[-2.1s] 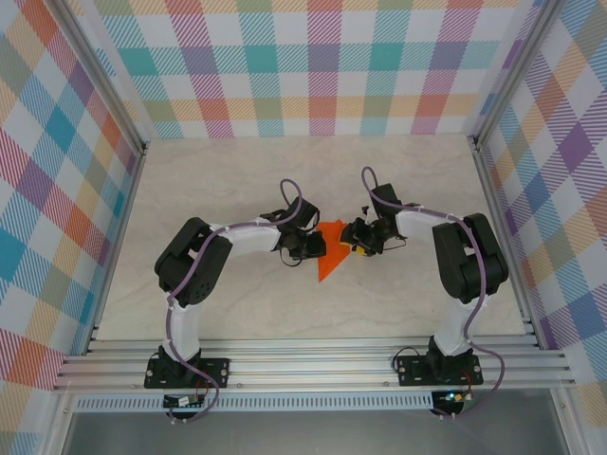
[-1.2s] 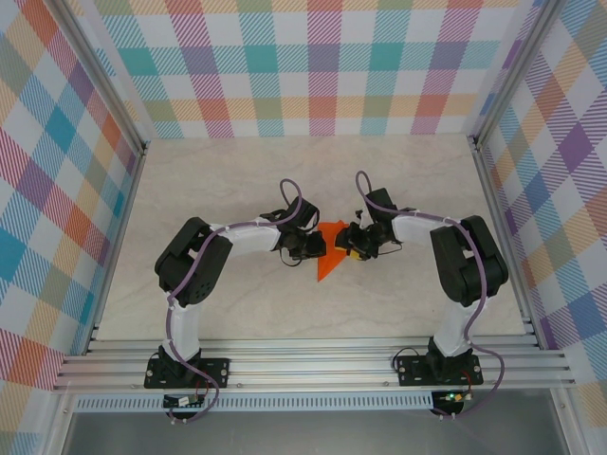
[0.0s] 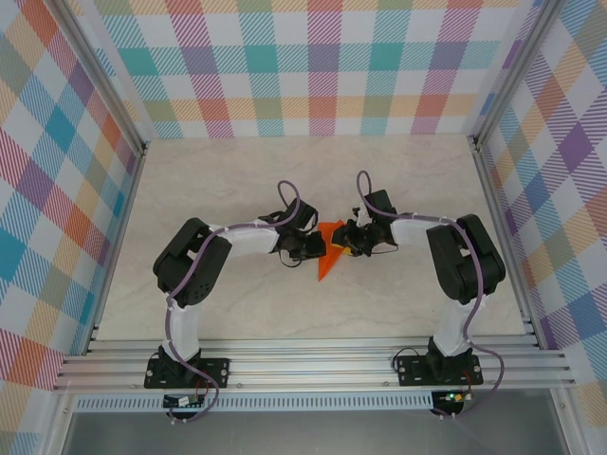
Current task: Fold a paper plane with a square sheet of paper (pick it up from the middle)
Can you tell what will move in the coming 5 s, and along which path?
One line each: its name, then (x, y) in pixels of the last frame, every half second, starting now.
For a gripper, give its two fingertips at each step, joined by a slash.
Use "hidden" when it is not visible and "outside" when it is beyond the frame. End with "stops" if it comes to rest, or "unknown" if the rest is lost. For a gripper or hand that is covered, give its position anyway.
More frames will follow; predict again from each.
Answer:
orange folded paper: (329, 244) (328, 245) (327, 245) (357, 244) (337, 265) (325, 271) (325, 271) (325, 271) (329, 268) stops
robot's left gripper: (320, 253)/(323, 253) (320, 255)/(323, 254) (318, 257)/(322, 256) (287, 240)/(293, 238) (237, 246)/(247, 240) (226, 253)/(238, 244) (263, 266)/(275, 261) (291, 281)/(303, 277) (300, 282)/(315, 276) (314, 276)/(329, 270) (312, 271)/(330, 261)
robot's right gripper: (331, 244)/(336, 248) (329, 244)/(332, 246) (331, 244)/(332, 244) (360, 230)/(361, 230) (331, 263)/(334, 261) (304, 279)/(324, 268) (334, 272)/(339, 272) (338, 276)/(340, 276) stops

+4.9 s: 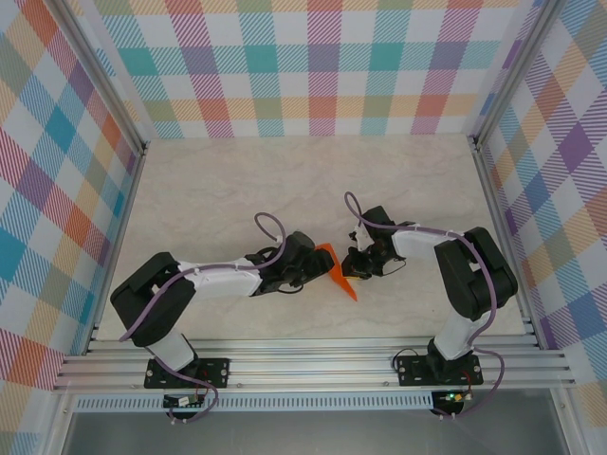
robot's left gripper: (312, 272)/(330, 263) (315, 271)/(330, 263) (322, 263)/(324, 262) (322, 265)/(323, 264) (322, 265)/(324, 265) (323, 265)/(325, 264) (323, 265)/(325, 264) (322, 263)/(324, 262) (325, 258)/(327, 257) stops
robot's right gripper: (343, 276)/(345, 276) (342, 276)/(345, 276) (345, 268)/(353, 268) (334, 285)/(345, 282) (332, 289)/(343, 285) (334, 288)/(343, 283) (335, 287)/(346, 280) (338, 285)/(348, 279) (338, 281)/(350, 274) (341, 275)/(348, 270) (342, 273)/(345, 272)

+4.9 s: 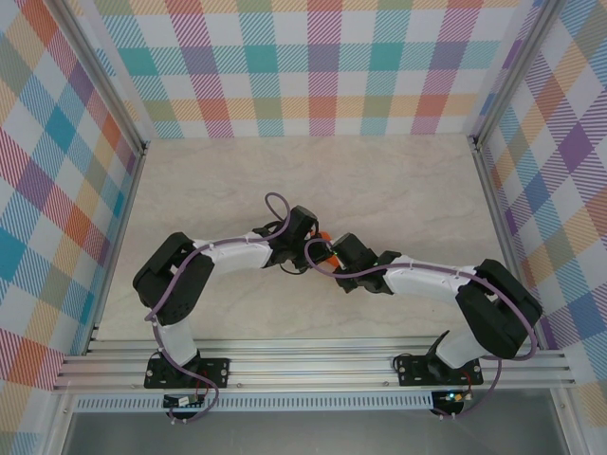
robot's left gripper: (326, 257)/(328, 256) (310, 258)/(325, 249) (298, 252)/(311, 245) (312, 260)/(322, 254) (324, 255)/(333, 250) (327, 252)/(336, 247) (326, 253)/(335, 248) (326, 253)/(335, 248) (327, 255)/(340, 248) (333, 252)/(346, 244) (331, 257)/(342, 251)
robot's right gripper: (343, 273)/(346, 271) (336, 278)/(337, 278) (328, 272)/(329, 272) (330, 273)/(331, 273) (330, 274)/(332, 274) (334, 273)/(341, 275) (338, 276)/(344, 277) stops

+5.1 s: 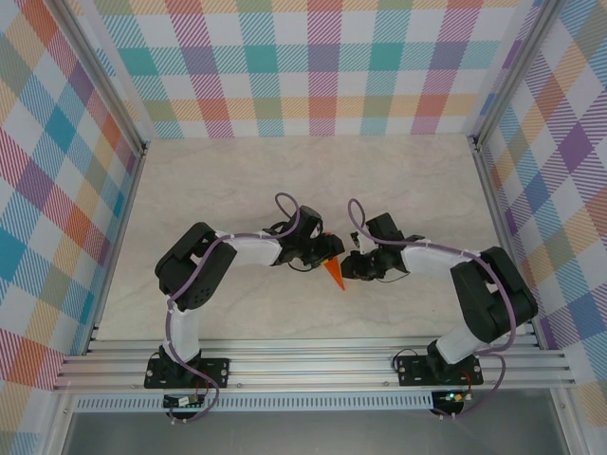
robot's right gripper: (341, 274)/(345, 274) (333, 276)/(335, 277) (333, 281)/(335, 282) (334, 285)/(336, 285) (339, 290)/(341, 290) (339, 291)/(340, 292) (340, 294)/(342, 294) (344, 301)/(346, 301) (343, 290)/(346, 291) (338, 287)/(339, 288) (338, 288)/(339, 288)

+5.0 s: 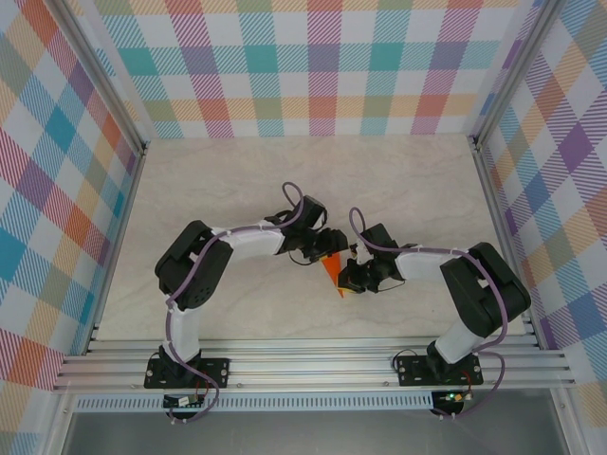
robot's left gripper: (331, 254)/(345, 248) (330, 254)/(345, 248) (331, 261)/(345, 255) (329, 257)/(343, 252) (327, 247)/(340, 242) (321, 234)/(333, 228) (308, 217)/(322, 211) (323, 242)/(333, 238) (329, 254)/(337, 251) stops
robot's right gripper: (338, 288)/(339, 288) (337, 287)/(338, 288) (337, 288)/(338, 288) (338, 289)/(338, 289) (338, 289)/(338, 289) (338, 288)/(338, 289) (337, 287)/(338, 288) (337, 287)/(337, 287) (336, 286)/(337, 286) (328, 274)/(329, 274) (331, 282)/(333, 283)

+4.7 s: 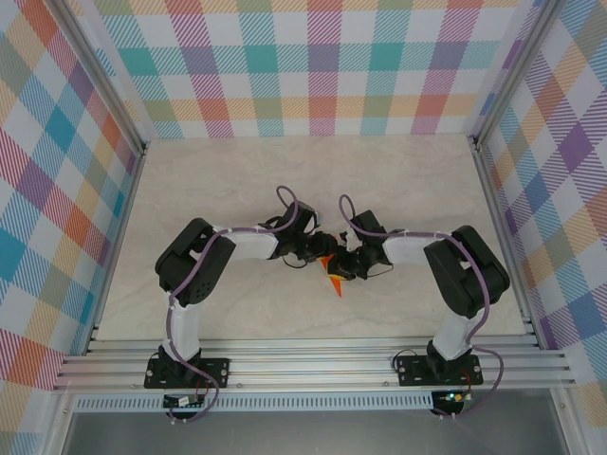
robot's right gripper: (327, 275)/(329, 275) (332, 287)/(334, 288) (343, 303)/(345, 304) (331, 282)/(334, 283) (339, 301)/(343, 303) (334, 287)/(338, 289) (332, 297)/(336, 299) (334, 290)/(338, 292) (328, 285)/(330, 286) stops

